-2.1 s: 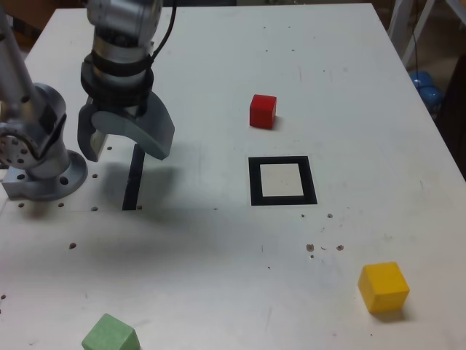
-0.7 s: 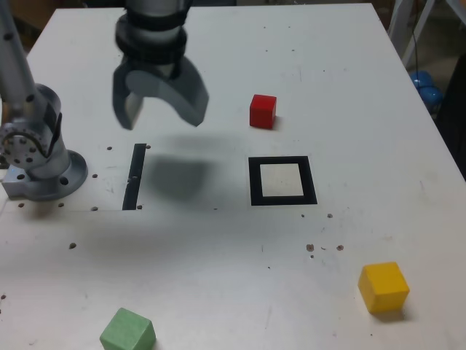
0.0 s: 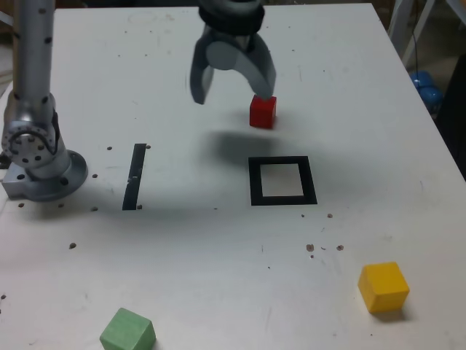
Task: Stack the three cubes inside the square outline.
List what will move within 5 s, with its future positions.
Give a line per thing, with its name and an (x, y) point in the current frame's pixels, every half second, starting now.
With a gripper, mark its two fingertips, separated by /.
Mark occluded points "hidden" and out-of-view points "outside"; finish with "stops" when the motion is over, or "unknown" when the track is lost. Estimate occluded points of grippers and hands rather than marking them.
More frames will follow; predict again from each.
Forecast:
red cube: (263, 112) (263, 112) (259, 111) (253, 111) (257, 122) (269, 142) (276, 158) (278, 168) (282, 172) stops
gripper: (264, 113)/(208, 97) (284, 120)/(236, 103) (270, 123)/(237, 111) (260, 121)/(241, 114) (265, 127)/(245, 120) (275, 146)/(253, 141) (286, 175)/(263, 170) (322, 182)/(263, 170) (323, 180)/(263, 167) (346, 150)/(280, 130) (388, 222)/(327, 173)

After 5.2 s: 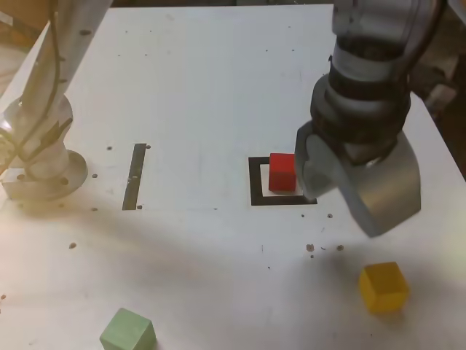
yellow cube: (384, 287) (384, 287) (384, 287) (384, 287) (374, 282) (358, 261) (325, 187) (296, 147) (284, 142) (284, 146) (284, 150)
gripper: (386, 253)/(329, 194) (390, 319)/(340, 246) (410, 336)/(362, 268) (393, 318)/(363, 276) (386, 301)/(365, 272) (373, 275)/(352, 252) (345, 174)/(317, 163) (304, 153)/(278, 146) (295, 148)/(270, 142) (296, 153)/(270, 147) (329, 162)/(267, 146)

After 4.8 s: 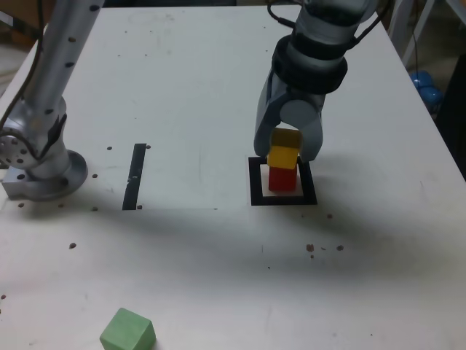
gripper: (316, 159)/(270, 148) (328, 161)/(266, 146) (298, 145)/(231, 127) (238, 188)/(170, 156) (186, 244)/(117, 201) (162, 306)/(92, 259) outside/(84, 301) outside/(94, 327) outside/(100, 333) (122, 349)/(101, 332) (133, 294)/(110, 278)

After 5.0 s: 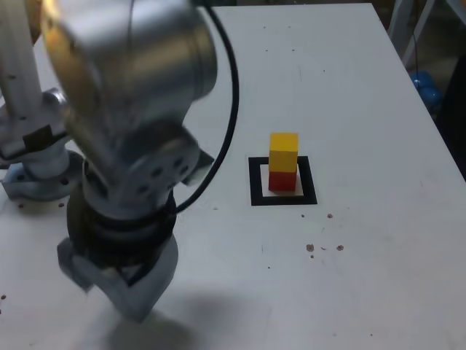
green cube: hidden (185, 185) (239, 123) (273, 122) (282, 119) (284, 126) (285, 129) stops
gripper: (133, 294)/(110, 278) (198, 204)/(175, 191) (254, 142)/(230, 134) (284, 139)/(261, 132) (293, 136)/(271, 129) (329, 148)/(263, 127) (326, 146)/(260, 124) (261, 114)/(193, 94) (203, 144)/(138, 123) (173, 177)/(111, 156) (167, 189)/(106, 168)

